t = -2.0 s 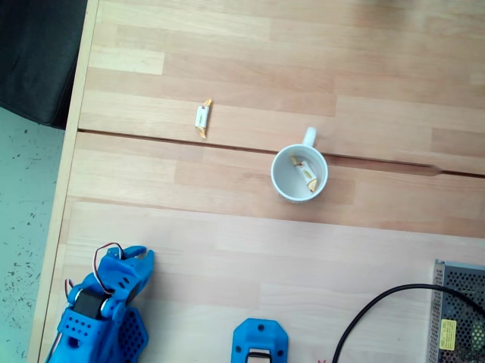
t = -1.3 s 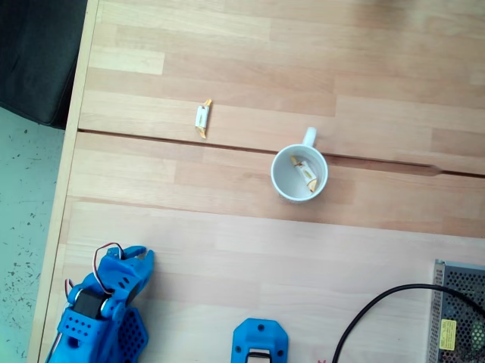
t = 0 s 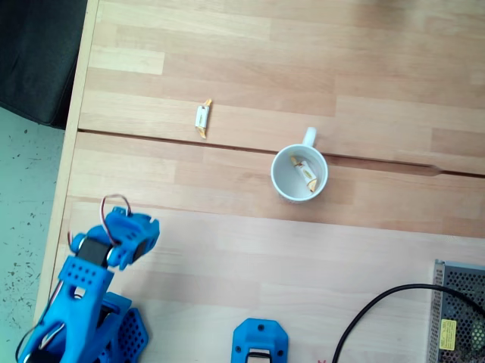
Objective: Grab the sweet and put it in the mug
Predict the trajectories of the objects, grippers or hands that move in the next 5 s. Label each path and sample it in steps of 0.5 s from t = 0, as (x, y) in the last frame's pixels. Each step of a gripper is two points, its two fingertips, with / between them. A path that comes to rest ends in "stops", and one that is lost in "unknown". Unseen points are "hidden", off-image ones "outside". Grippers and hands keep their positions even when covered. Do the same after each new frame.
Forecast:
gripper: (155, 218)/(152, 217) (168, 185)/(166, 183) (181, 159)/(179, 158) (195, 135)/(193, 133) (212, 126)/(210, 125) (213, 131)/(204, 127) (197, 113)/(186, 109) (203, 119)/(192, 114) (215, 116)/(204, 111) (215, 119)/(204, 114) (215, 119)/(209, 116)

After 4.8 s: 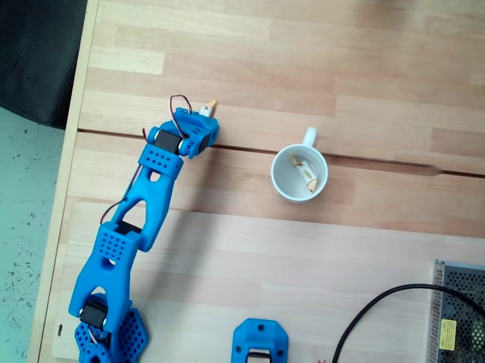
white and gold wrapped sweet: (204, 117) (206, 109) (203, 113) (251, 156) (298, 178) (308, 177) (302, 178) (291, 177) (286, 175) stops
gripper: (215, 119)/(205, 114) (215, 118)/(209, 115) (197, 99)/(191, 95) (270, 164)/(266, 158) (304, 183)/(301, 177) (315, 180)/(312, 174) (315, 181)/(311, 174) (311, 183)/(304, 168) (220, 170)/(218, 168) (147, 208)/(144, 206) (139, 241)/(136, 240)

